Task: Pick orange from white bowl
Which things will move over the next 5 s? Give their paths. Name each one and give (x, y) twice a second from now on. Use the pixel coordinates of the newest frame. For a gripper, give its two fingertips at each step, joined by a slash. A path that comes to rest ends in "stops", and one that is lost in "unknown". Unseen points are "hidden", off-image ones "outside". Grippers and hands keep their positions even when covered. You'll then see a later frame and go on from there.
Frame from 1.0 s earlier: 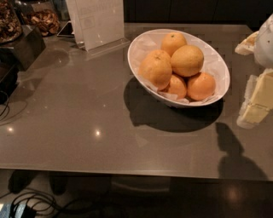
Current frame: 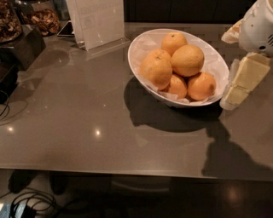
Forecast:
robot gripper: (227, 106)/(223, 39) (209, 94)/(211, 34) (205, 87)/(207, 35) (199, 81)/(202, 38) (193, 83)/(197, 46) (191, 82)/(195, 44) (189, 81)/(192, 41) (186, 84)/(189, 43) (184, 86)/(188, 47) (181, 81)/(185, 51) (180, 77)/(183, 53)

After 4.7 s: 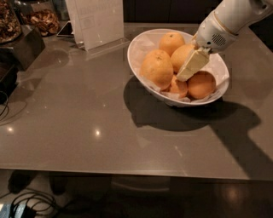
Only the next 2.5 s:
large yellowish orange: (187, 60) (187, 60) (189, 56) (196, 54) (212, 59) (223, 63)
robot gripper: (180, 78)/(183, 52) (180, 77)/(183, 53) (182, 72)/(185, 48) (189, 71)/(192, 44) (204, 77)/(206, 48) (214, 81)/(215, 51)

